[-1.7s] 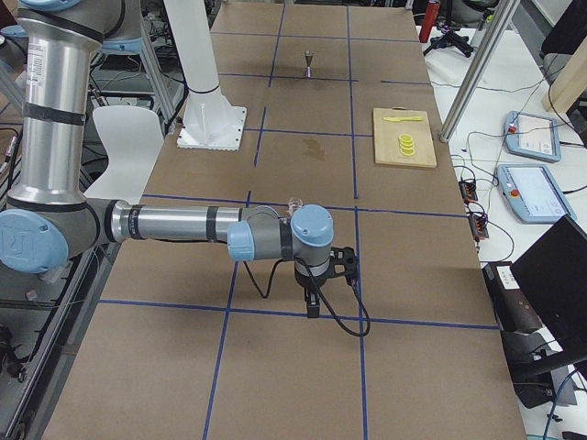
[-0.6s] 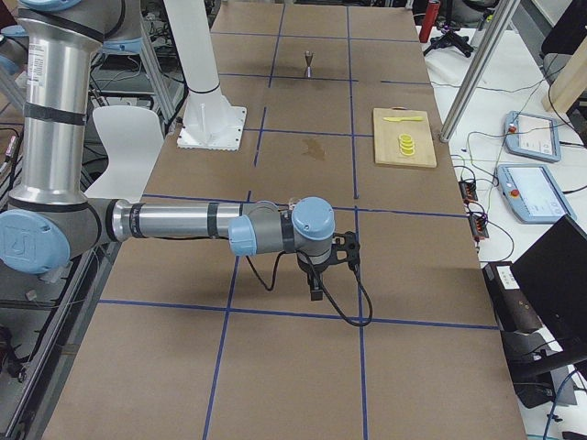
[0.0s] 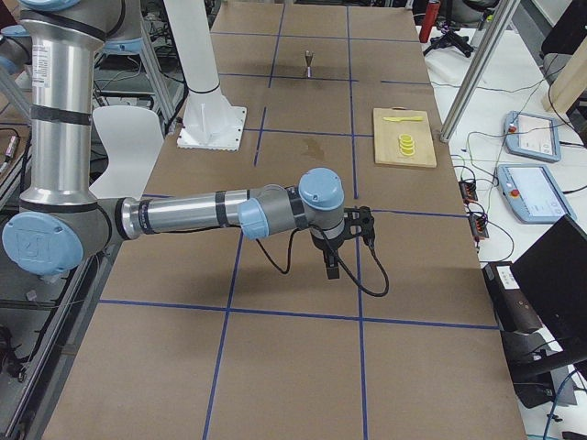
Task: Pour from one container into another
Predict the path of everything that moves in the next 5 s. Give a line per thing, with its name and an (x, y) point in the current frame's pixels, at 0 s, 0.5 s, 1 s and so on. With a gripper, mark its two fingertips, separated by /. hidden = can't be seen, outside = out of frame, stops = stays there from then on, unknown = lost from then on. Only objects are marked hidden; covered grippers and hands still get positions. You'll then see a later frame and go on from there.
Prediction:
robot's left gripper: outside outside outside outside (334, 9)/(328, 15) (323, 24)/(320, 32) (319, 33)/(317, 42) (315, 43)/(312, 53) (311, 51)/(308, 60) (308, 57)/(305, 66) (307, 60)/(304, 70)
robot's right gripper: (329, 243)/(332, 274) (335, 239)/(340, 270) (339, 236)/(346, 266) (338, 238)/(344, 268) (336, 242)/(342, 272) (335, 243)/(340, 273) (333, 244)/(339, 275) stops

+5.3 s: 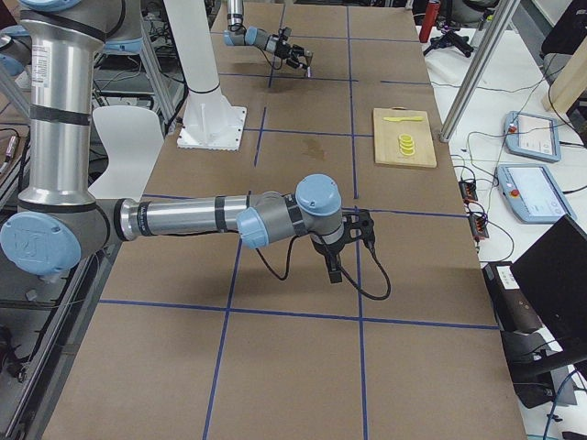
robot's left gripper: (307, 62)/(303, 71) (307, 63)/(304, 73) (307, 65)/(304, 73) (308, 66)/(306, 72) (308, 66)/(306, 73) (309, 66)/(307, 72) (309, 68)/(309, 71) (310, 65)/(309, 67) (309, 61)/(308, 63) (311, 64)/(309, 66) (320, 66)/(316, 68)
robot's right gripper: (331, 246)/(336, 277) (331, 247)/(336, 277) (331, 247)/(336, 277) (331, 247)/(336, 277) (331, 247)/(336, 277) (331, 247)/(337, 277) (332, 246)/(337, 277) (333, 245)/(338, 275) (335, 242)/(340, 273) (340, 237)/(346, 266) (342, 233)/(349, 263)

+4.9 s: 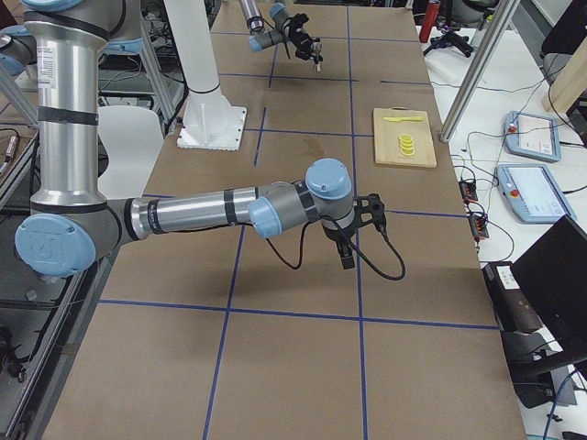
steel jigger: (317, 57) (319, 66) (320, 75) (321, 77) stops
robot's left gripper: (318, 65)/(315, 67) (324, 78)/(320, 80) (320, 88)/(315, 89) stops
robot's right gripper: (342, 234)/(349, 263) (344, 227)/(350, 256) (345, 211)/(350, 240) (327, 185)/(329, 211) (302, 166)/(300, 189) (301, 165)/(298, 187) (304, 177)/(303, 199) (305, 183)/(305, 204) (304, 189)/(304, 209) (303, 195)/(303, 214) (303, 195)/(304, 213)

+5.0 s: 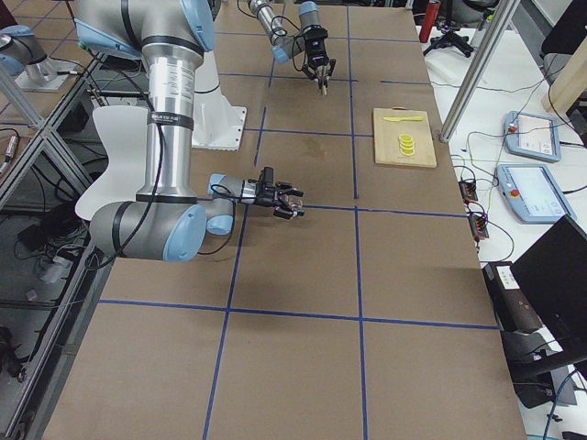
small clear glass cup: (294, 207) (294, 207) (294, 207) (295, 207) (295, 207) (295, 205) (295, 202) (296, 197) (297, 191) (300, 180) (303, 169)
robot's right gripper: (303, 195)/(304, 213) (300, 198)/(301, 215) (300, 200)/(300, 214) (300, 202)/(301, 214) (300, 203)/(301, 214) (301, 203)/(301, 213) (301, 199)/(301, 209) (301, 195)/(303, 204) (301, 188)/(303, 196) (303, 172)/(305, 180) (307, 165)/(310, 172)

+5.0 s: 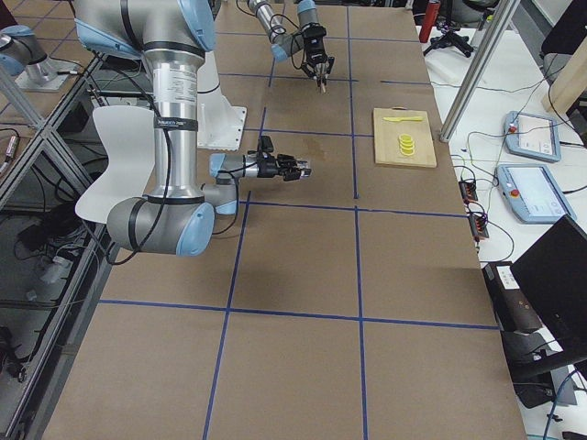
small clear glass cup: (304, 169) (319, 153) (335, 137) (334, 122) (329, 106) (324, 93) (320, 87) (322, 83) (324, 80) stops
robot's right gripper: (307, 165)/(311, 171) (323, 156)/(327, 162) (339, 139)/(344, 145) (343, 112)/(347, 117) (337, 96)/(341, 101) (325, 92)/(329, 97) (323, 83)/(328, 87) (325, 81)/(329, 84) (326, 81)/(330, 82) (329, 81)/(333, 82) (329, 76)/(334, 76)

